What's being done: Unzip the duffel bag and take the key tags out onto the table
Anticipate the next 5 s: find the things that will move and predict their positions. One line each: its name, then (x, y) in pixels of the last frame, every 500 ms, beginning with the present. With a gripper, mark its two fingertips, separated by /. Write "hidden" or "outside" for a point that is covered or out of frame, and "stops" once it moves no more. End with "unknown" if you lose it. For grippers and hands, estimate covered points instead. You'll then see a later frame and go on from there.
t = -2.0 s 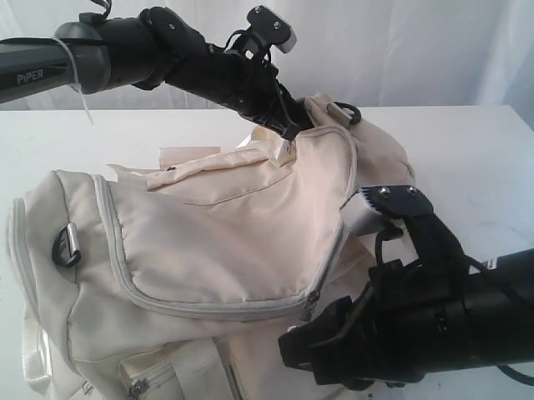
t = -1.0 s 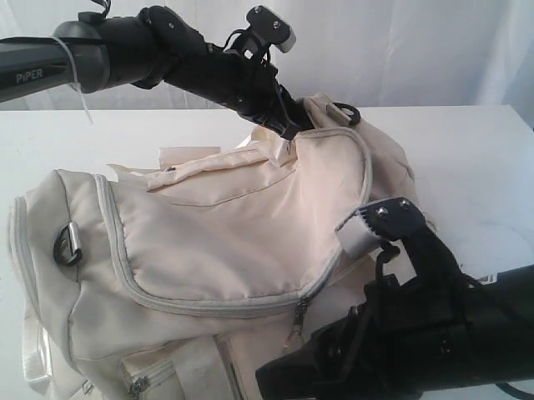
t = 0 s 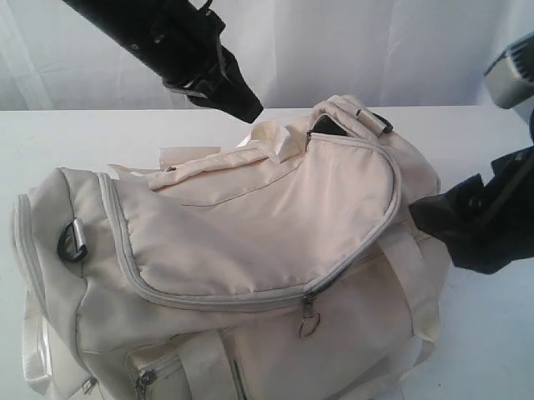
robot's left gripper: (259, 115)/(261, 116) (254, 243)/(256, 246) (280, 360)/(283, 363) (273, 342)/(311, 369) (287, 322)/(326, 345) (288, 319)/(325, 339) (290, 312)/(327, 332) (307, 276)/(333, 299) (124, 339)/(131, 355) (94, 270)/(104, 343) (63, 200)/(68, 220)
robot's right gripper: (416, 216)/(493, 175) (381, 206)/(455, 173) (343, 226)/(409, 201) (345, 229)/(388, 226) (350, 229)/(377, 228) (348, 226)/(375, 225) stops

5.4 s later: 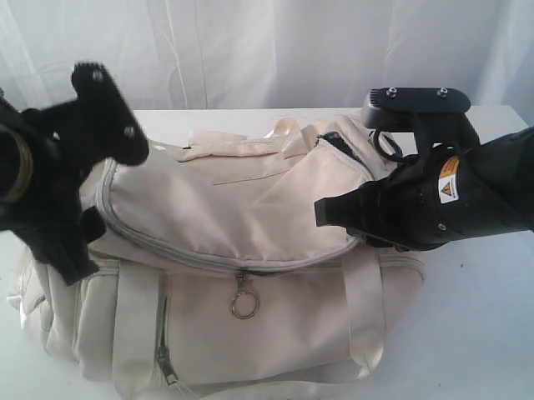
robot's left gripper: (50, 161)/(96, 225) (171, 267)/(219, 316) (221, 295)/(260, 326) (244, 284)/(288, 313) (256, 301)/(260, 305) (202, 311)/(206, 316) (195, 296)/(199, 301) (200, 287)/(204, 291) (201, 286)/(205, 291) (202, 283)/(206, 288) (198, 288)/(202, 292)
robot's right gripper: (346, 225)/(372, 224) (346, 225)/(372, 224) (346, 225)/(372, 224) (346, 225)/(372, 224) (345, 224)/(372, 223) (347, 229)/(372, 221) (378, 210)/(416, 168) (334, 287)/(337, 205) (290, 295)/(289, 227) (285, 275)/(285, 256) (289, 266)/(289, 263)

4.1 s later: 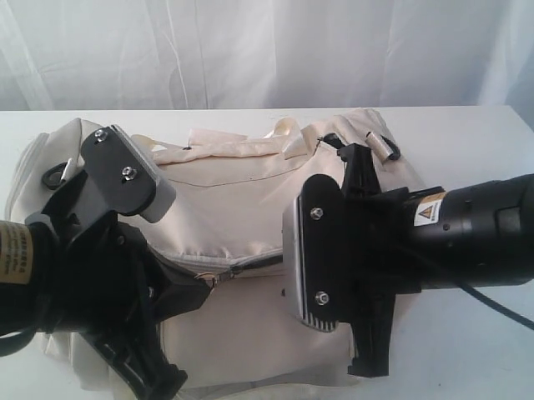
robot's left gripper: (201, 286)/(205, 291) (202, 284)/(206, 288) (191, 293)/(195, 297) (132, 280)/(136, 285) (22, 228)/(27, 233) (23, 200)/(29, 204) (35, 200)/(40, 205) (35, 198)/(41, 202) (41, 162)/(46, 167) (64, 115)/(69, 119) (88, 94)/(92, 96)
robot's right gripper: (287, 293)/(287, 233) (285, 269)/(285, 261) (291, 266)/(291, 263) (292, 265)/(292, 262) (291, 263)/(291, 260) (259, 264)/(277, 197) (139, 276)/(160, 205) (131, 257)/(140, 236) (131, 251)/(134, 246) (131, 261)/(133, 256) (131, 262)/(133, 258)

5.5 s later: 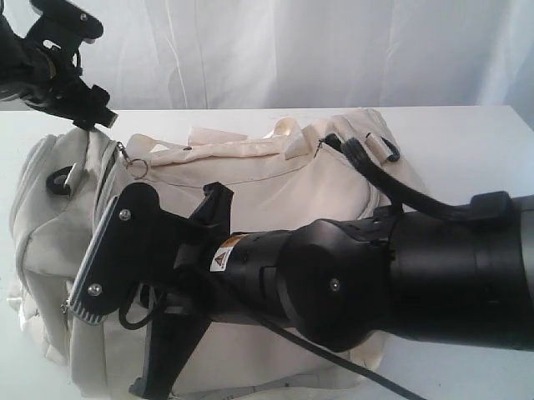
robot's left gripper: (51, 81)/(109, 106) outside/(15, 94) outside outside outside outside outside outside stops
robot's right gripper: (133, 287)/(135, 282) (116, 294)/(141, 255) (138, 266)/(171, 222) (222, 234)/(248, 196) (241, 272)/(248, 228) (254, 282)/(258, 240) (248, 274)/(252, 232) (244, 268)/(249, 226) (248, 243)/(250, 202) (259, 233)/(261, 193) (265, 225)/(266, 185)

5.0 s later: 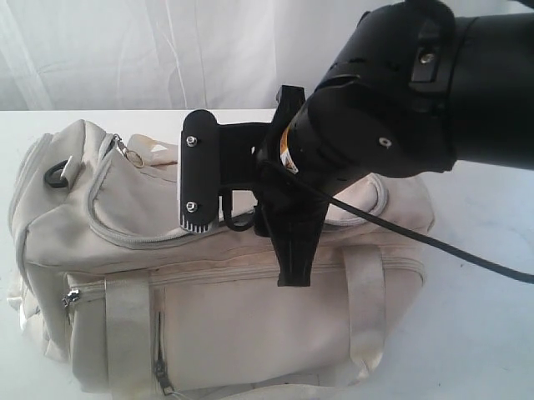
cream duffel bag: (214, 253) (214, 253) (214, 253) (214, 243) (214, 233) (215, 230) (216, 232) (215, 240) stops
robot's right gripper: (265, 225)/(266, 185) (266, 207)/(267, 166) (258, 232)/(261, 213) (237, 88)/(238, 87) (265, 85)/(285, 62) (289, 31)/(327, 5) (306, 29)/(343, 3) (272, 86)/(303, 77) (269, 79)/(298, 81) (249, 102)/(251, 102) (249, 234)/(259, 221)

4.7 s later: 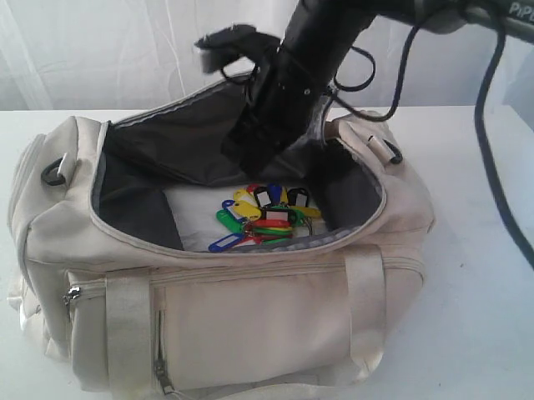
bunch of colourful key tags: (265, 217) (268, 214) (271, 211) (271, 198) (267, 146) (297, 109) (421, 126) (484, 254) (461, 279) (465, 304) (470, 317)
robot's right gripper: (244, 164)/(244, 164) (246, 252)/(280, 201) (259, 240)/(282, 213) (265, 212)/(273, 204) (245, 161)/(255, 153) (263, 85)/(275, 76) (441, 133)/(455, 119) (481, 264)/(496, 255) (443, 296)/(455, 288) (417, 320)/(429, 313) (402, 325)/(424, 315)

